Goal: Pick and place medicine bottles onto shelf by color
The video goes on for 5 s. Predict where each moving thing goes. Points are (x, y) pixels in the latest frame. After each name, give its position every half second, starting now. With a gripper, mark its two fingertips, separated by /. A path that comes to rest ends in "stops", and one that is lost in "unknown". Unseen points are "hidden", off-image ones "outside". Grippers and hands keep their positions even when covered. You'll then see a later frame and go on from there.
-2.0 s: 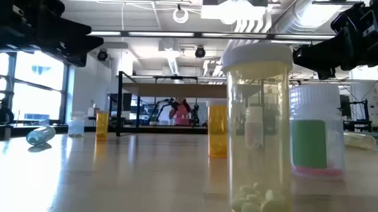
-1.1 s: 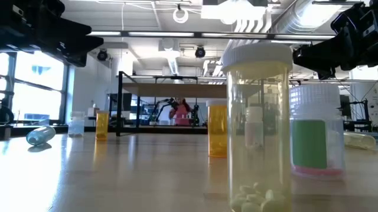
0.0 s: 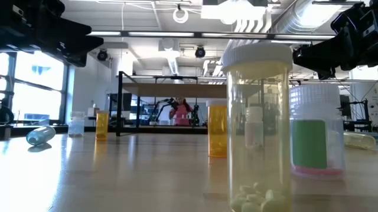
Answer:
robot's left gripper: (102, 40)/(91, 30) (102, 40)/(91, 30) (102, 40)/(91, 30) (102, 40)/(91, 30) (102, 40)/(91, 30) (104, 42)/(95, 32) (104, 45)/(94, 35) (105, 45)/(97, 37) (107, 40)/(100, 32) stops
robot's right gripper: (300, 55)/(293, 62) (300, 55)/(293, 62) (300, 55)/(293, 62) (300, 55)/(293, 62) (300, 55)/(293, 62) (299, 35)/(292, 44) (295, 23)/(289, 36) (278, 26)/(273, 38) (262, 53)/(256, 64) (246, 79)/(239, 88) (253, 100)/(246, 107)

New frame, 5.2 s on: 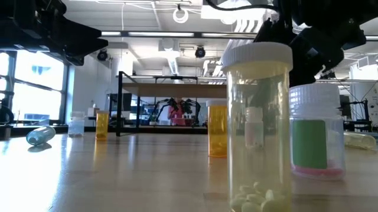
small white bottle: (254, 127) (254, 127) (246, 106) (211, 58) (213, 43) (224, 38) hidden hidden hidden hidden hidden
robot's left gripper: (108, 42)/(102, 34) (108, 42)/(102, 34) (108, 43)/(103, 35) (108, 44)/(103, 36) (108, 44)/(102, 36) (108, 44)/(102, 36) (108, 44)/(102, 35) (108, 44)/(102, 35) (108, 44)/(102, 35) (108, 44)/(102, 35) (107, 54)/(101, 47)
robot's right gripper: (255, 107)/(247, 112) (253, 118)/(248, 121) (237, 91)/(234, 95) (209, 46)/(211, 48) (210, 36)/(213, 37) (221, 33)/(225, 33) (228, 60)/(232, 61) (222, 77)/(226, 78) (225, 79)/(229, 81) (225, 80)/(233, 82) (229, 59)/(236, 61)

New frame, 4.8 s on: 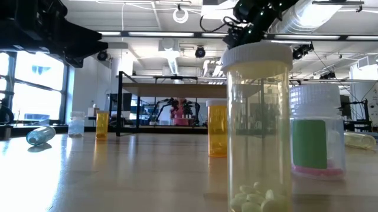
orange pill bottle: (102, 125) (102, 125) (102, 125) (102, 125) (102, 125) (101, 127) (101, 131) stops
robot's left gripper: (108, 46)/(102, 38) (109, 46)/(105, 40) (101, 67)/(100, 63) (100, 84)/(104, 80) (101, 103)/(106, 99) (100, 111)/(106, 108) (100, 118)/(105, 116) (106, 114)/(105, 115) (111, 95)/(102, 98) (105, 117)/(92, 122) (101, 129)/(87, 134)
robot's right gripper: (227, 69)/(234, 71) (228, 44)/(235, 49) (228, 35)/(234, 39) stops

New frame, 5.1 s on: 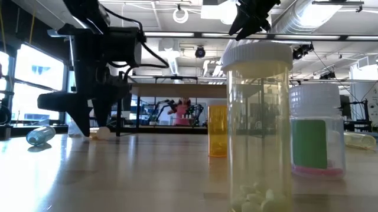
orange pill bottle: (99, 133) (98, 133) (129, 103) (161, 72) (190, 43) (190, 38) (192, 35) (192, 34) (192, 34) (192, 35) (194, 28)
robot's left gripper: (100, 130)/(87, 135) (95, 135)/(85, 139) (97, 135)/(92, 137) (165, 86)/(164, 86) (193, 47)/(194, 46) (193, 45)/(194, 44) (195, 40)/(196, 39) (195, 38)/(196, 37) (194, 38)/(196, 37) (190, 40)/(194, 37) (167, 31)/(170, 28)
robot's right gripper: (229, 36)/(235, 41) (230, 36)/(236, 41) (228, 32)/(233, 38) (227, 17)/(227, 26) (214, 6)/(213, 14) (192, 16)/(192, 23) (190, 22)/(190, 27) (190, 24)/(191, 27) (191, 25)/(191, 28) (191, 27)/(192, 29) (192, 21)/(194, 23)

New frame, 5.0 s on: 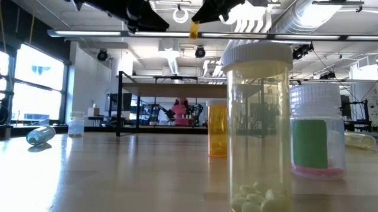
orange pill bottle: (194, 28) (199, 11) (187, 37) (174, 64) (174, 73) (174, 81) stops
robot's left gripper: (166, 30)/(169, 27) (160, 39)/(161, 35) (155, 54)/(157, 50) (148, 42)/(151, 38) (147, 44)/(150, 40) (147, 44)/(150, 40) (147, 44)/(150, 40) (146, 48)/(148, 45) (137, 65)/(140, 60) (125, 65)/(125, 59) (75, 72)/(72, 65)
robot's right gripper: (192, 20)/(194, 22) (199, 2)/(201, 5) (188, 34)/(190, 36) (172, 57)/(174, 59) (172, 72)/(174, 73) (172, 77)/(175, 78) (173, 77)/(176, 79) (173, 71)/(178, 73) (181, 51)/(185, 55) (190, 35)/(194, 39) (191, 36)/(195, 40)

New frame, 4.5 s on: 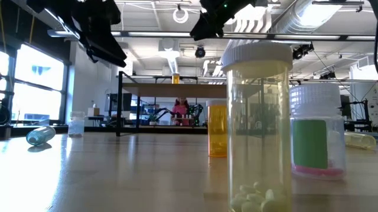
blue bottle with red pills: hidden hidden hidden hidden hidden hidden hidden hidden hidden (31, 93) (104, 54)
robot's left gripper: (125, 65)/(125, 59) (75, 72)/(72, 65) (43, 74)/(45, 66) (17, 85)/(19, 81) (2, 93)/(4, 93) outside outside outside outside (35, 81)/(35, 80) (103, 48)/(104, 45)

